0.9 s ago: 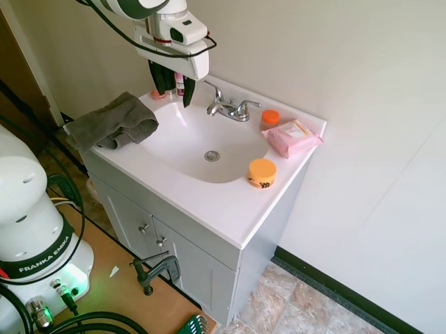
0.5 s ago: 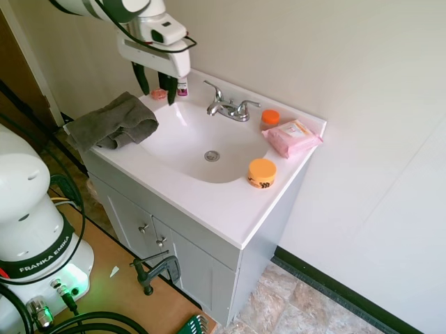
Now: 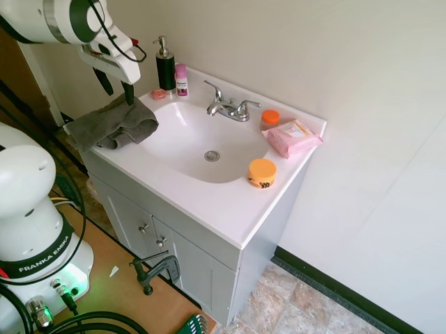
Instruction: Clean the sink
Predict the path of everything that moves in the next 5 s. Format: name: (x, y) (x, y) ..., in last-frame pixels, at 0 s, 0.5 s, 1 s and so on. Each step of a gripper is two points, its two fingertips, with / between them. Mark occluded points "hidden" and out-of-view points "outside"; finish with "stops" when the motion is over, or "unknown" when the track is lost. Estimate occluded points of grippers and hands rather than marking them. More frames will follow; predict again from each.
dark gray towel: (113, 123) (112, 125) (111, 126) (121, 127) (130, 128) (152, 141) (174, 155) (196, 166) (217, 169) (218, 169) (198, 164)
gripper: (131, 100)/(112, 91) (137, 122)/(121, 112) (135, 123)/(121, 114) (135, 123)/(128, 117) (152, 125)/(149, 120) (162, 141)/(159, 137) (183, 162)/(179, 160) (209, 169)/(204, 167) (233, 166)/(229, 166) (234, 166)/(230, 165) (206, 162)/(202, 160)

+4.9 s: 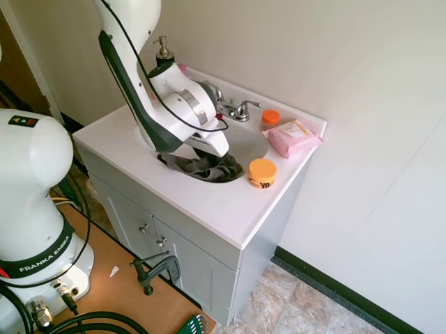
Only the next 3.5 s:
dark gray towel: (203, 166) (185, 157) (189, 156) (190, 154) (176, 144) (160, 135) (136, 131) (118, 128)
gripper: (214, 164)/(210, 162) (191, 153)/(187, 151) (191, 142)/(187, 140) (202, 147)/(198, 145) (190, 137)/(187, 134) (173, 127)/(170, 123) (154, 119)/(150, 116) (132, 113)/(122, 106)

